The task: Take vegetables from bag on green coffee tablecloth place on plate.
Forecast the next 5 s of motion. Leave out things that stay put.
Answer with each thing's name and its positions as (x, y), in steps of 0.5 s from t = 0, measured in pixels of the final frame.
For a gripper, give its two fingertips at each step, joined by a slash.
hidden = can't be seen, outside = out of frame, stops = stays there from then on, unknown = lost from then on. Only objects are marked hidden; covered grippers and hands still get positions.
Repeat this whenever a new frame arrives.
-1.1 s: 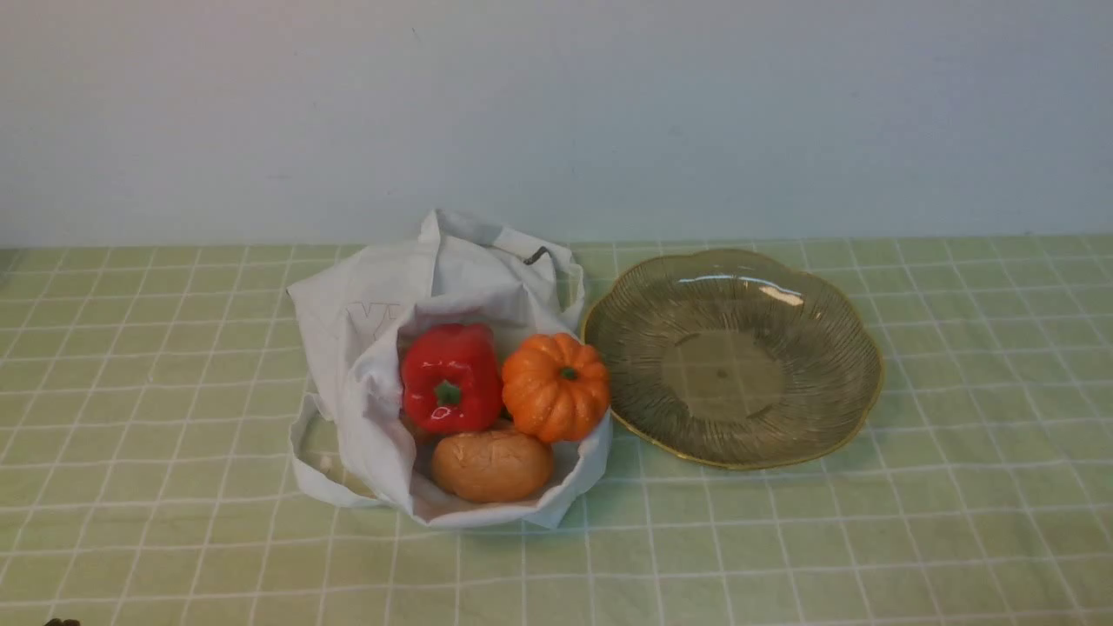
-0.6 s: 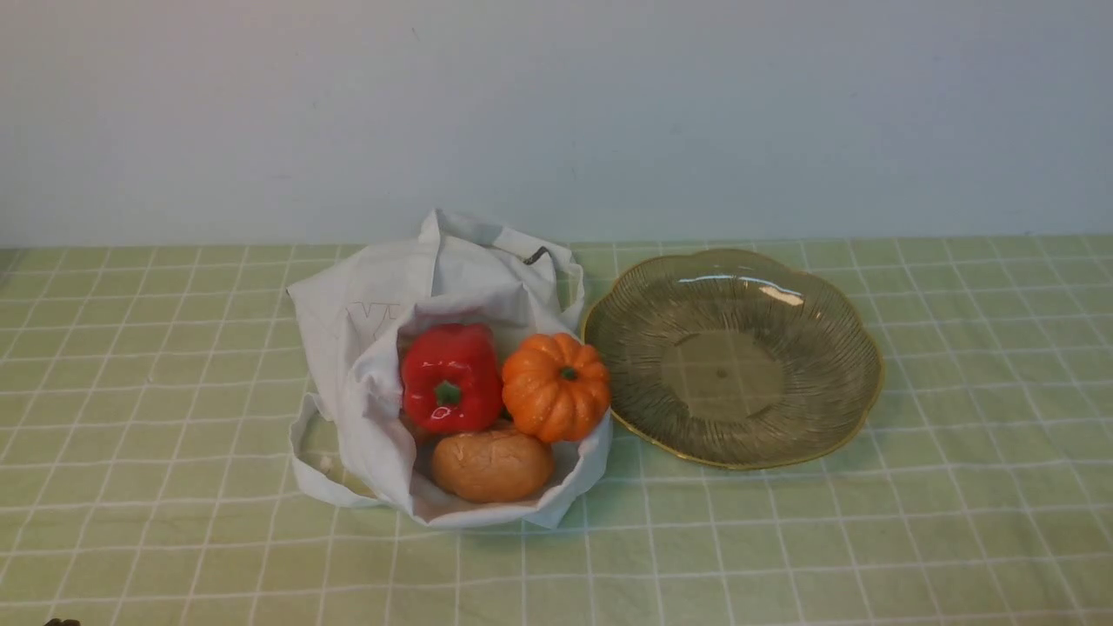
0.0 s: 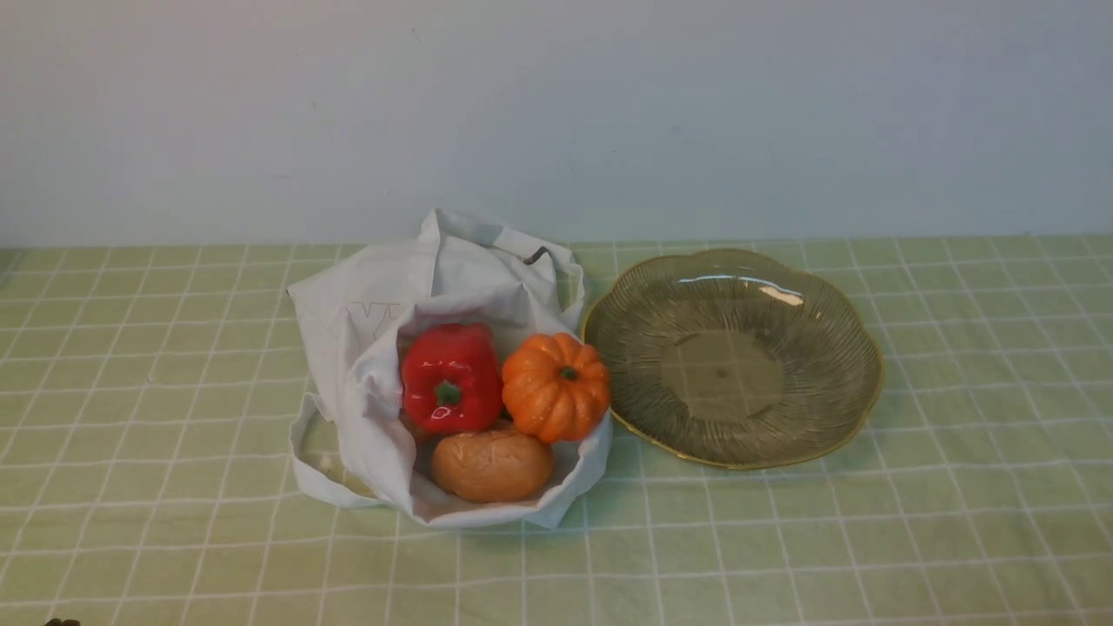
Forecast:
small orange pumpkin: (555, 388) (555, 388) (555, 388) (555, 388) (555, 388) (555, 388) (557, 388) (611, 346) (683, 289) (728, 290) (750, 341)
robot's left gripper: outside outside (167, 592)/(167, 592) (260, 499)/(260, 499) (477, 402)/(485, 405) (519, 328)/(605, 370) (534, 343)/(612, 391) (551, 342)/(596, 370) (595, 183)/(654, 201) (713, 281)/(764, 274) (700, 276)/(787, 271)

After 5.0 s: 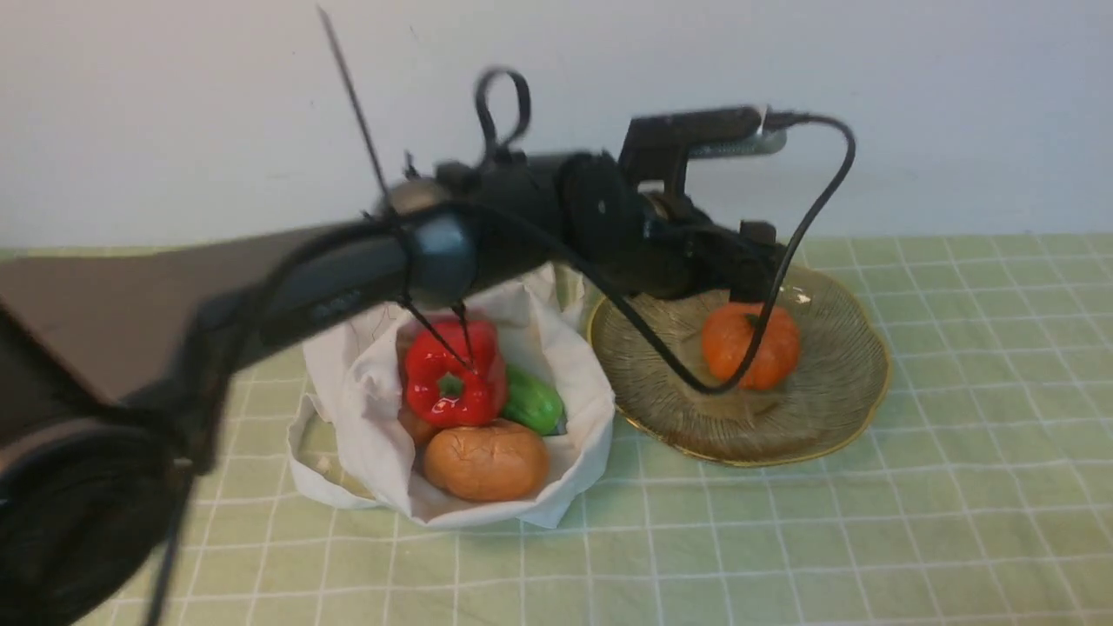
robot's left gripper: (702, 267)/(789, 265) (468, 71)/(469, 72) (182, 455)/(183, 456) (77, 478)/(77, 478) (171, 543)/(171, 543) (71, 592)/(71, 593) outside outside stops

